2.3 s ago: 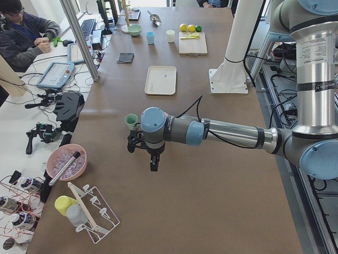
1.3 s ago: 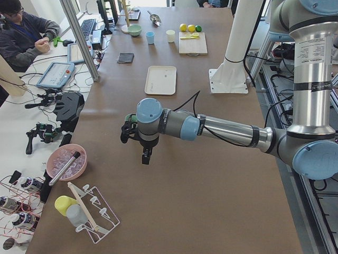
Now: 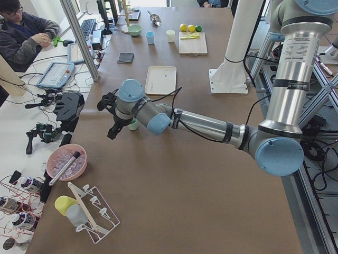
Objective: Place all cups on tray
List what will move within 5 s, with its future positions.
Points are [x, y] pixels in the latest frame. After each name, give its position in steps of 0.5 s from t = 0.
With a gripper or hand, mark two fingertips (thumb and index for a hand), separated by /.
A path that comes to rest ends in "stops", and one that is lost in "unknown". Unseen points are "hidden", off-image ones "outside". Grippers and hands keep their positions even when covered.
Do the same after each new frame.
green cup: [132, 122] [132, 122] [132, 122] [133, 116] [135, 108] [138, 100] [142, 95] [146, 90] [150, 85] stops
hand on the left: [46, 35]/[50, 40] [48, 38]/[51, 42] stops
robot's left gripper: [113, 134]/[125, 121] [120, 125]/[129, 113] [125, 127]/[132, 116] [127, 131]/[133, 121] [130, 125]/[130, 124] [134, 105]/[134, 104] [146, 87]/[146, 87] [150, 85]/[150, 85] [147, 87]/[149, 81] [140, 89]/[145, 79] [138, 90]/[143, 80]
robot's right gripper: [164, 1]/outside [159, 11]/[160, 6] [158, 16]/[159, 11] [158, 17]/[159, 12] [158, 17]/[159, 12] [158, 17]/[159, 12] [159, 17]/[160, 12] [158, 17]/[159, 12] [158, 18]/[159, 13] [162, 25]/[164, 20] [170, 29]/[171, 26]

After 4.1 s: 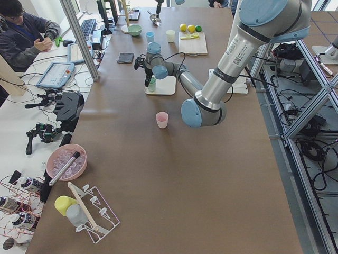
cream cup: [171, 36] [171, 36] [171, 36] [171, 36] [167, 35] [162, 44] [164, 55] [170, 64] [171, 67] stops
robot's left gripper: [146, 86]/[149, 79] [139, 90]/[144, 80] [138, 90]/[143, 81] [138, 91]/[143, 81] [138, 91]/[143, 81] [138, 91]/[143, 81] [131, 97]/[137, 87] [126, 104]/[133, 94] [130, 108]/[137, 98] [144, 122]/[150, 111] [157, 127]/[163, 117]
robot's right gripper: [158, 19]/[160, 14] [164, 26]/[166, 22] [170, 31]/[171, 27] [171, 34]/[172, 31] [170, 35]/[170, 35] [162, 43]/[162, 43] [164, 52]/[164, 52] [172, 62]/[172, 62] [167, 60]/[170, 58] [153, 43]/[157, 38] [148, 27]/[151, 22]

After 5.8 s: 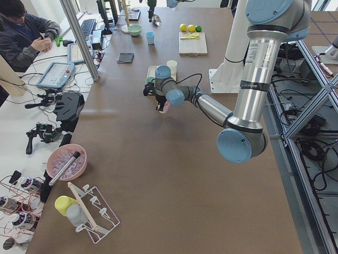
pink cup: [164, 106] [167, 95] [170, 84] [169, 83] [168, 85] [168, 85] [168, 85] [168, 85] hidden hidden hidden
blue cup: [150, 38] [150, 38] [150, 38] [150, 38] [150, 38] [149, 40] [148, 42] [147, 44] [150, 56] [154, 66] [154, 68]
robot's left gripper: [161, 114]/[162, 114] [168, 91]/[168, 91] [170, 87]/[170, 86] [167, 87]/[167, 87] [160, 88]/[163, 80] [146, 93]/[152, 83] [145, 95]/[150, 85] [145, 96]/[150, 86] [139, 103]/[145, 93] [134, 111]/[141, 101] [135, 113]/[142, 102]
robot's right gripper: [150, 22]/[152, 17] [151, 26]/[152, 21] [150, 27]/[151, 22] [150, 27]/[151, 23] [149, 29]/[150, 24] [151, 33]/[152, 29] [152, 36]/[152, 35] [148, 40]/[148, 40] [151, 57]/[151, 57] [157, 65]/[157, 65] [151, 63]/[156, 59]

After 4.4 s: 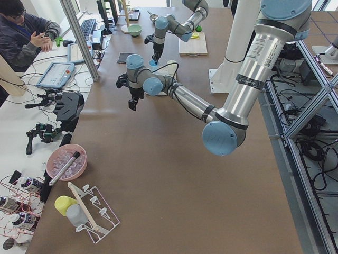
hand on the left: [43, 34]/[49, 39] [45, 35]/[51, 40] [47, 37]/[53, 41] [48, 38]/[53, 42] stops
robot's left gripper: [134, 111]/[141, 100] [135, 113]/[142, 102] [134, 116]/[140, 105] [126, 135]/[134, 121] [130, 173]/[138, 156] [146, 190]/[151, 171] [147, 192]/[152, 172] [150, 196]/[153, 177] [154, 191]/[157, 171] [157, 189]/[159, 169] [158, 188]/[160, 168]
robot's right gripper: [156, 65]/[157, 64] [152, 64]/[156, 60] [151, 55]/[155, 49] [153, 32]/[153, 27] [161, 16]/[160, 12] [168, 9]/[167, 5] outside outside [173, 4]/[174, 0] [174, 8]/[174, 4] [176, 9]/[176, 5]

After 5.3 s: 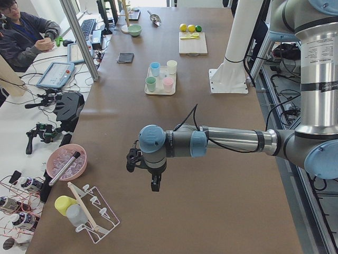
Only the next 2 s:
robot's right gripper: [176, 8]/[176, 4] [176, 0]/outside stops

